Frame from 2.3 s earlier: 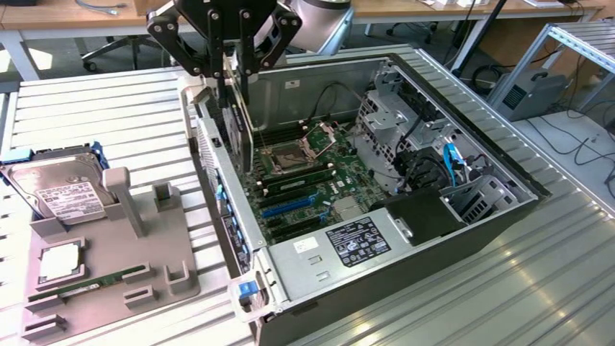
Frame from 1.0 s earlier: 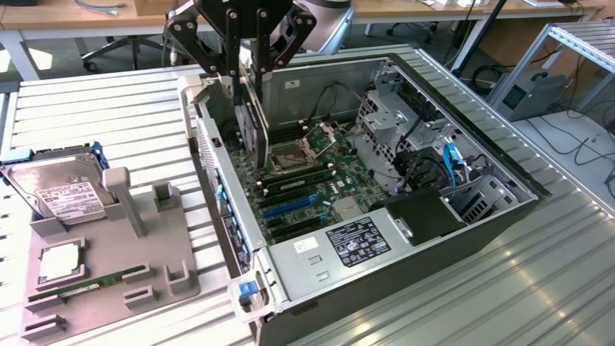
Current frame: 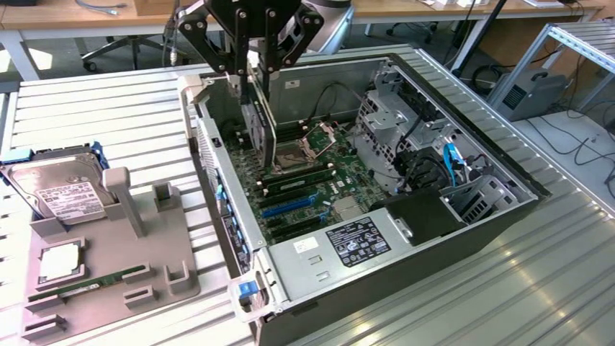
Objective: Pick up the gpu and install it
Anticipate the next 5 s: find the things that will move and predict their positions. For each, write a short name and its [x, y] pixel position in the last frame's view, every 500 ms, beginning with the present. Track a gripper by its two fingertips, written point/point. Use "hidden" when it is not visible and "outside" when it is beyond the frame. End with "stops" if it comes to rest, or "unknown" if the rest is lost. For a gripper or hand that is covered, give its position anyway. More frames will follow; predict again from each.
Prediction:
graphics card: [258, 115] [262, 115] [266, 114] [270, 113] [274, 113] [278, 112] [283, 111] [287, 111] [291, 110] [295, 109] [300, 108]
gripper: [263, 97]/[248, 99] [267, 96]/[252, 98] [271, 96]/[256, 98] [274, 95]/[259, 97] [278, 95]/[263, 96] [281, 94]/[267, 96] [285, 94]/[271, 95] [289, 93]/[275, 95] [293, 92]/[279, 94] [296, 92]/[283, 93] [302, 91]/[289, 93]

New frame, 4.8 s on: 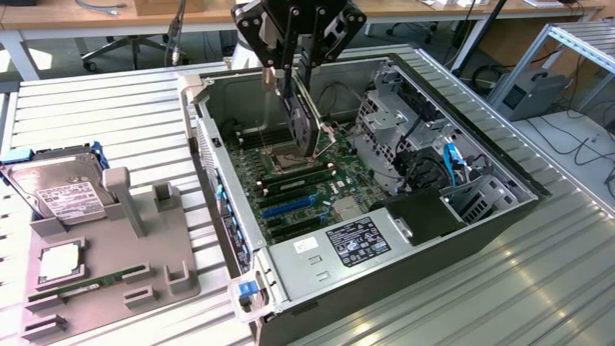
graphics card: [298, 109] [302, 108] [306, 107] [310, 106] [314, 105] [317, 104] [321, 104] [324, 103] [327, 102] [330, 102] [333, 102]
gripper: [300, 91]/[287, 93] [304, 91]/[291, 92] [308, 90]/[294, 92] [311, 90]/[298, 91] [314, 89]/[301, 91] [318, 89]/[304, 90] [321, 88]/[308, 90] [324, 88]/[311, 89] [328, 87]/[315, 89] [331, 87]/[318, 88] [334, 86]/[321, 88]

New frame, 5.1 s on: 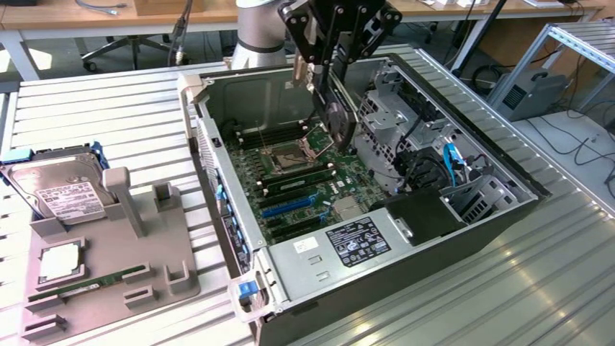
graphics card: [333, 102] [336, 101] [339, 101] [343, 100] [347, 99] [350, 99] [352, 98] stops
gripper: [334, 86]/[322, 87] [337, 86]/[325, 87] [340, 85]/[328, 87] [344, 84]/[332, 86] [348, 84]/[336, 85] [352, 83]/[340, 85] [355, 83]/[343, 84] stops

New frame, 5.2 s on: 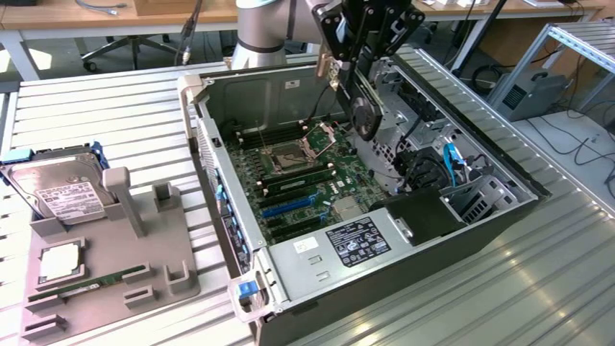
graphics card: [357, 97] [358, 97] [360, 97] [362, 98] [363, 98] [365, 98] [367, 99] [369, 99] stops
gripper: [358, 82]/[347, 83] [360, 83]/[349, 84] [362, 84]/[351, 85] [364, 84]/[353, 86] [365, 85]/[354, 86] [367, 85]/[356, 87] [369, 86]/[358, 88] [370, 87]/[359, 88] [372, 87]/[361, 89] stops

